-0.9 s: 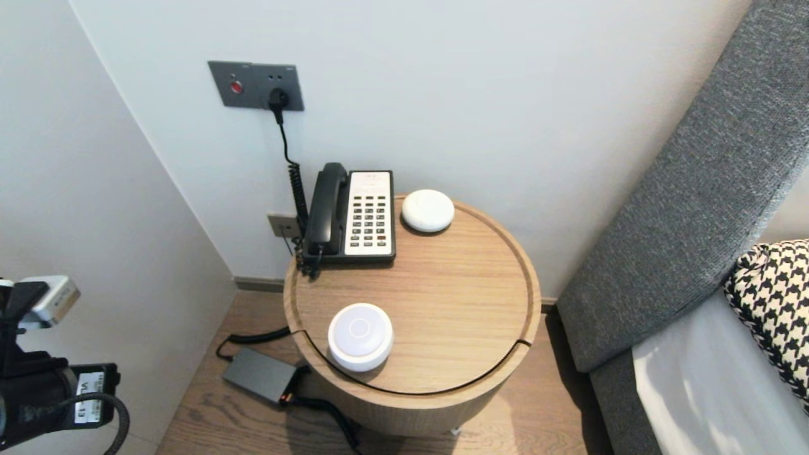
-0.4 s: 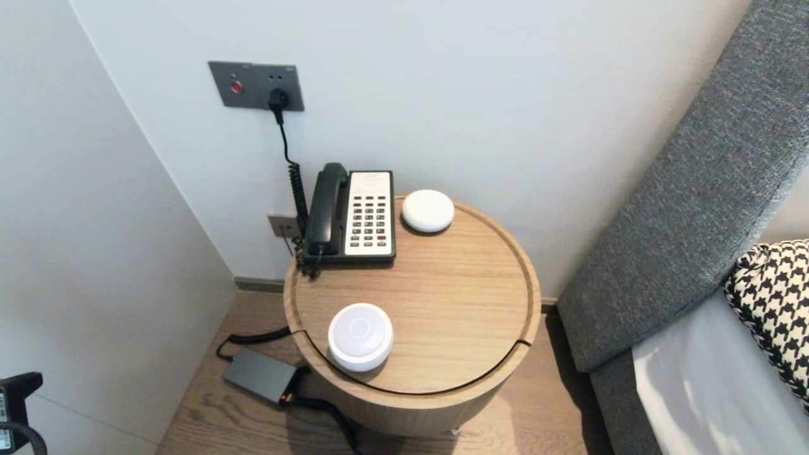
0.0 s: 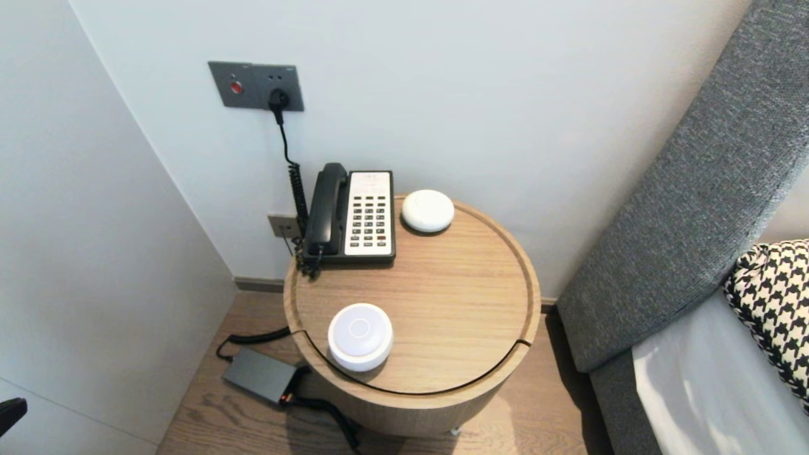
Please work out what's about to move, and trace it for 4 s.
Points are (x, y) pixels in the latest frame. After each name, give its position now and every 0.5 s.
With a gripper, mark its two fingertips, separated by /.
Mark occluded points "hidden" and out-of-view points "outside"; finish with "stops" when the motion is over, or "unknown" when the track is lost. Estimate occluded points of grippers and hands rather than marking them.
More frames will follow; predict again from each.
robot's left gripper: (8, 412)/(11, 412) outside outside outside outside outside outside stops

